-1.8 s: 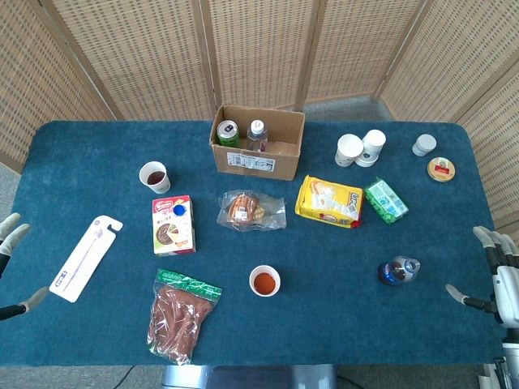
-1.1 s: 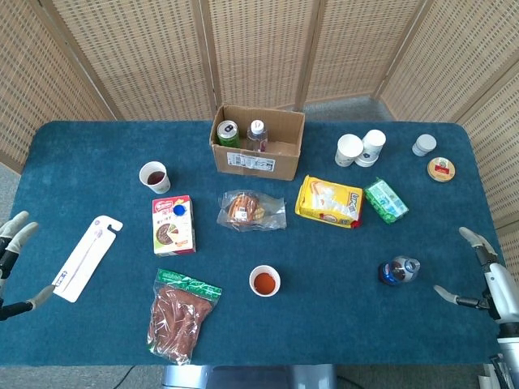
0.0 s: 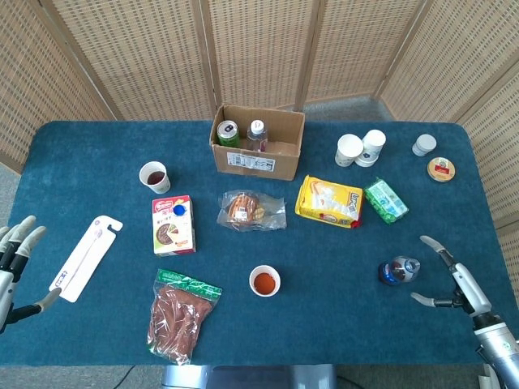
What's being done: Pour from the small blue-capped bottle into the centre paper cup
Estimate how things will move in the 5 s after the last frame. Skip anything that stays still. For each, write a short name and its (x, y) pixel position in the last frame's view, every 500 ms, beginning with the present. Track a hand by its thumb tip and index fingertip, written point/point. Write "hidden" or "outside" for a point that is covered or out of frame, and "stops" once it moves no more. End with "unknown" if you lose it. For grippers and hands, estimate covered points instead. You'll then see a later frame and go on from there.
small blue-labelled plastic bottle: (398, 271) (398, 271) (398, 271) (398, 271) (398, 271) (398, 271) (399, 271) (401, 268) (390, 267) (380, 268) (372, 269)
left robot hand: (59, 289)/(45, 229) (63, 288)/(49, 228) (67, 288)/(53, 228) (70, 290)/(56, 230) stops
right robot hand: (412, 294)/(421, 237) (409, 292)/(416, 236) (407, 290)/(412, 235) (402, 292)/(405, 236) (394, 294)/(395, 238) (389, 293)/(390, 240) (393, 283)/(388, 254) (397, 277)/(388, 256) (384, 278)/(377, 256) (373, 280)/(366, 257) (363, 280)/(357, 257)

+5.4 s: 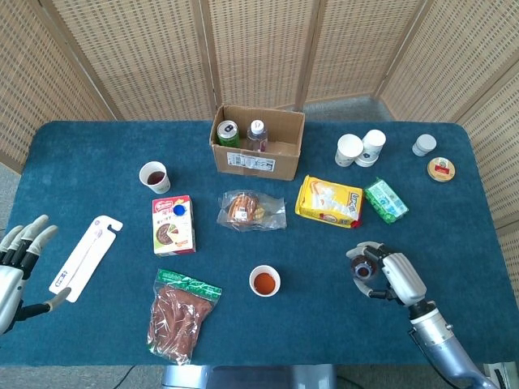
small blue-labelled plastic bottle: (364, 267) (356, 265) (350, 265) (340, 266) (335, 266) (330, 264) (329, 262) (326, 259) (321, 258) (318, 258) (315, 257)
right robot hand: (354, 279)/(348, 255) (346, 277)/(340, 253) (339, 280)/(332, 256) (329, 280)/(321, 258) (323, 280)/(315, 258) (319, 280)/(311, 256) (319, 276)/(311, 253) (315, 272)/(307, 250) (309, 266)/(302, 251) (303, 266)/(298, 252) (299, 265)/(295, 252)

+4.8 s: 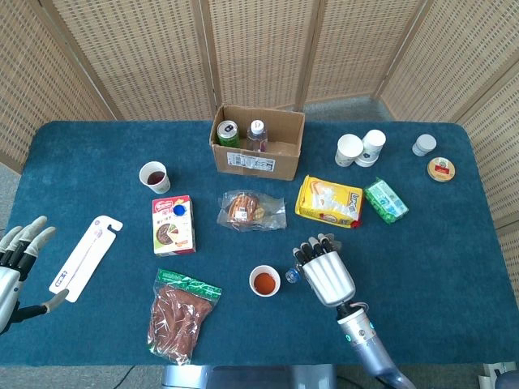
small blue-labelled plastic bottle: (315, 258) (314, 257) (310, 255) (310, 253) (310, 254) (310, 254) (308, 255) stops
right robot hand: (299, 266)/(296, 252) (298, 265)/(294, 252) (294, 263)/(288, 252) (294, 262)/(288, 250) (294, 262)/(287, 250) (294, 263)/(287, 250) (292, 264)/(285, 251) stops

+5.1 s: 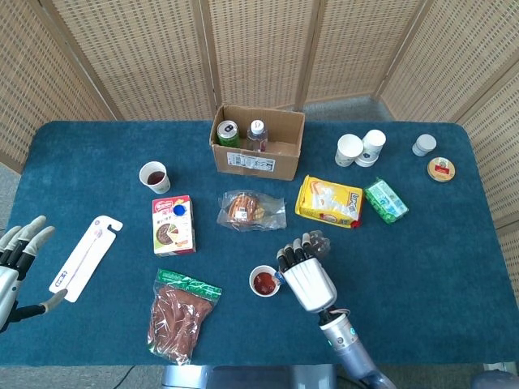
small blue-labelled plastic bottle: (304, 256) (300, 259) (311, 250) (324, 242) (349, 232) (370, 229) (394, 227) (416, 230) (428, 233) (433, 234) (433, 235)
left robot hand: (66, 290)/(54, 229) (66, 290)/(54, 229) (67, 291)/(55, 229) (69, 292)/(57, 229) (70, 293)/(58, 231) (73, 294)/(64, 233) (75, 295)/(66, 233) stops
right robot hand: (288, 265)/(281, 253) (285, 267)/(277, 254) (295, 259)/(290, 246) (312, 251)/(307, 235) (338, 246)/(338, 220) (357, 238)/(358, 214) (383, 233)/(386, 212) (407, 233)/(409, 212) (419, 235)/(422, 216) (425, 236)/(428, 217) (425, 236)/(429, 217)

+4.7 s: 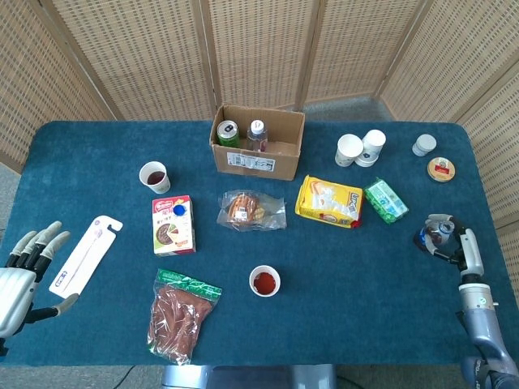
right robot hand: (426, 235)/(429, 216) (425, 237)/(429, 218) (425, 239)/(428, 218) (423, 241)/(433, 211) (416, 245)/(433, 209) (413, 249)/(433, 209) (411, 249)/(433, 207) (414, 246)/(438, 204) (418, 244)/(443, 201) (424, 241)/(452, 198) (433, 241)/(464, 197)

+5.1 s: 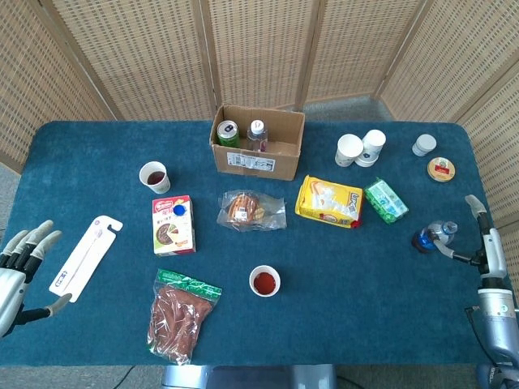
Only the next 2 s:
left robot hand: (71, 294)/(60, 233) (68, 294)/(59, 233) (65, 296)/(54, 235) (60, 298)/(47, 237) (55, 301)/(40, 239)
right robot hand: (435, 241)/(466, 197) (435, 245)/(467, 194) (425, 261)/(447, 204) (419, 281)/(429, 225) (413, 301)/(410, 246)

